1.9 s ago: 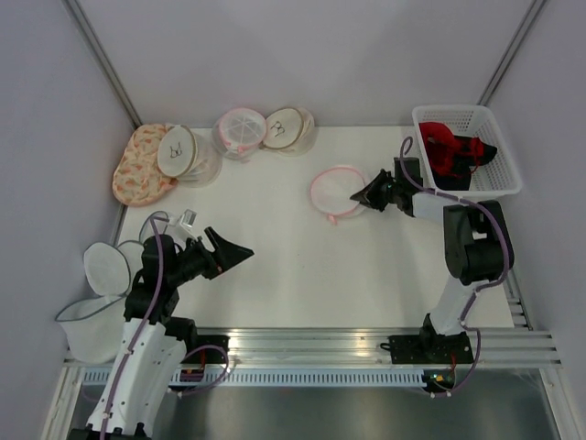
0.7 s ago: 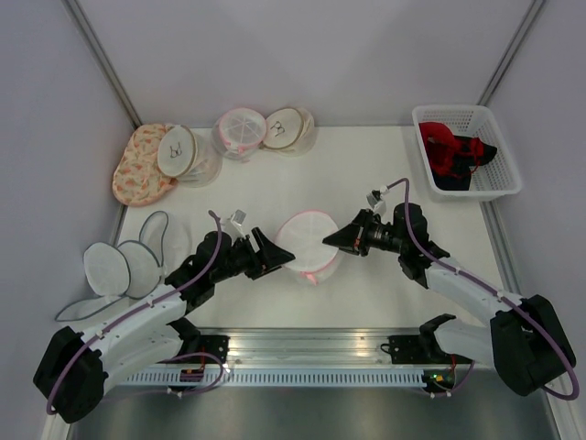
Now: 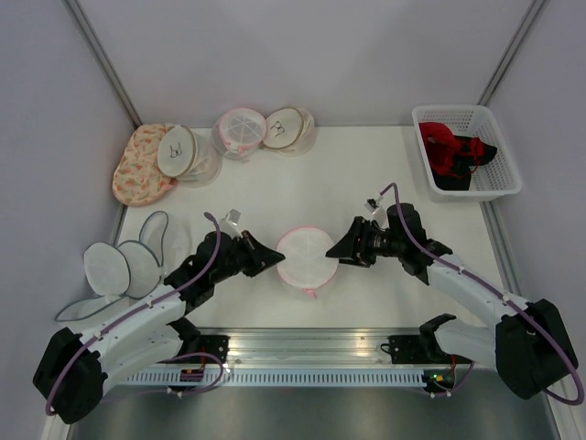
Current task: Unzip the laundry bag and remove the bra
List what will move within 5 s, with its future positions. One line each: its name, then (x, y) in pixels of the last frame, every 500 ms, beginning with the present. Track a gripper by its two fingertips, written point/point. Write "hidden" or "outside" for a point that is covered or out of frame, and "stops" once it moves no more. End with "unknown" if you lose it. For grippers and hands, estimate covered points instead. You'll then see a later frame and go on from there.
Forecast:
white mesh laundry bag with pink zipper: (308, 261) (305, 255) (304, 251) (305, 249) (306, 250) (304, 251) (313, 254) (317, 255) (309, 261) (306, 261) (309, 258)
robot's left gripper: (283, 256)/(283, 256) (276, 251)/(276, 251) (288, 242)/(288, 242) (288, 244)/(288, 244) (286, 251)/(286, 251) (282, 252)/(282, 252) (290, 240)/(290, 240) (273, 239)/(294, 229) (283, 271)/(300, 257) (298, 257)/(298, 257) (299, 253)/(299, 253)
robot's right gripper: (327, 254)/(336, 259) (328, 270)/(341, 268) (307, 285)/(319, 280) (314, 268)/(316, 268) (326, 275)/(326, 275) (337, 273)/(337, 273) (345, 270)/(345, 270) (335, 281)/(335, 281) (303, 293)/(303, 293) (305, 295)/(305, 295) (348, 273)/(348, 273)

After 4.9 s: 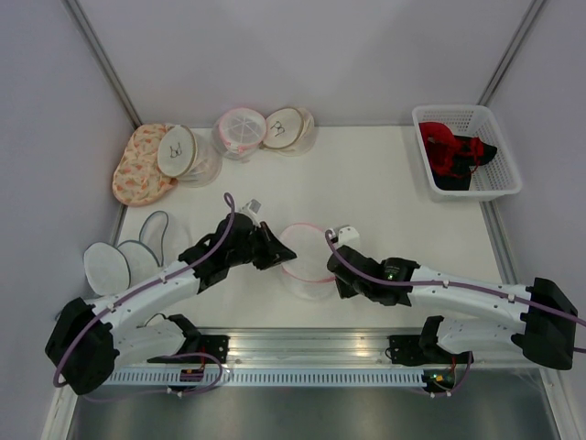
white mesh laundry bag with pink zipper: (308, 261) (316, 240) (315, 246) (312, 253) (309, 258) (308, 246) (308, 235) (311, 242) (310, 252) stops
robot's left gripper: (295, 255)/(295, 255) (298, 229)/(320, 227) (264, 255)/(288, 245) (292, 265)/(301, 258) (294, 256)/(294, 256) (298, 250)/(298, 250) (287, 248)/(307, 242) (268, 261)/(288, 247) (292, 260)/(311, 246) (304, 252)/(304, 252) (292, 249)/(292, 249)
robot's right gripper: (340, 282)/(340, 282) (356, 258)/(356, 258) (318, 283)/(318, 283) (297, 295)/(297, 295) (315, 293)/(315, 293) (350, 255)/(350, 255) (352, 237)/(352, 237) (328, 267)/(328, 267) (309, 286)/(309, 286) (313, 287)/(313, 287) (351, 276)/(351, 276)

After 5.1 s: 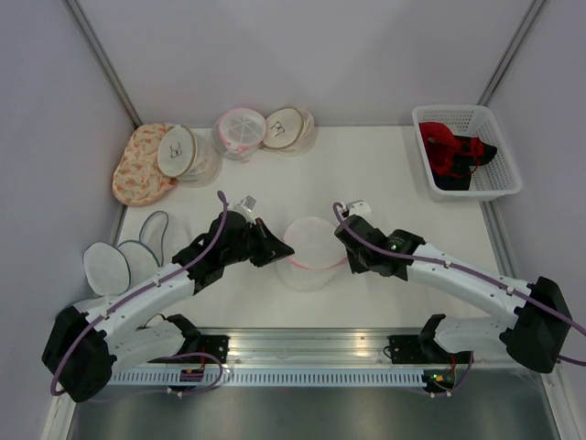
white mesh laundry bag with pink zipper: (311, 254) (308, 256) (309, 264) (316, 266) (321, 266) (325, 264) (322, 264) (318, 266) (327, 270) (320, 274) (309, 281)
white bra: hidden hidden hidden hidden (322, 274) (322, 273) (322, 273) (316, 276) (316, 284) (309, 288) (310, 286)
robot's left gripper: (292, 250)/(292, 250) (289, 253)/(294, 249) (296, 256)/(311, 247) (317, 253)/(330, 242) (353, 256)/(369, 247) (347, 242)/(367, 235) (305, 267)/(325, 267) (297, 289)/(297, 289) (295, 293)/(295, 293) stops
robot's right gripper: (357, 260)/(357, 260) (355, 240)/(374, 237) (334, 231)/(357, 227) (340, 234)/(364, 231) (379, 222)/(405, 226) (375, 236)/(399, 236) (355, 250)/(378, 248) (321, 272)/(332, 269) (313, 285)/(330, 279) (305, 285)/(305, 285) (306, 293)/(306, 293)

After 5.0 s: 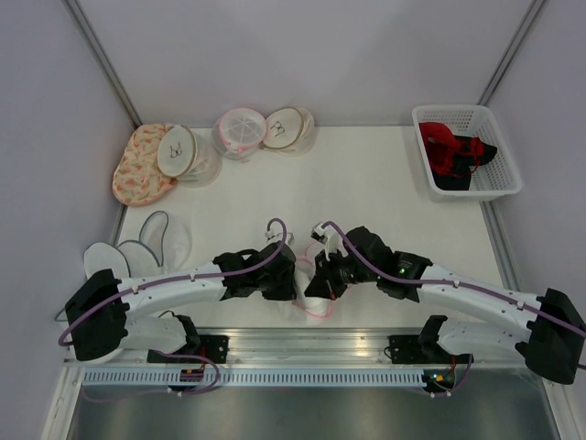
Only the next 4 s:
white mesh laundry bag with pink zipper: (309, 280) (311, 283) (313, 285) (310, 287) (299, 288) (291, 289) (288, 287) (285, 284) (283, 283)
white bra: (309, 287) (326, 252) (343, 217) (373, 189) (424, 172) (463, 161) (472, 162) stops
robot's left gripper: (294, 295)/(294, 295) (294, 293)/(294, 293) (292, 294)/(292, 294) (288, 289)/(288, 289) (275, 289)/(275, 289) (270, 288)/(270, 288) (267, 281)/(267, 281) (252, 268)/(279, 261) (284, 241)/(314, 241)
robot's right gripper: (306, 293)/(306, 293) (321, 282)/(321, 282) (349, 234)/(349, 234) (383, 167)/(383, 167) (472, 128)/(472, 128) (444, 144)/(461, 161) (363, 217)/(376, 220) (350, 257)/(355, 257) (356, 250)/(374, 250)

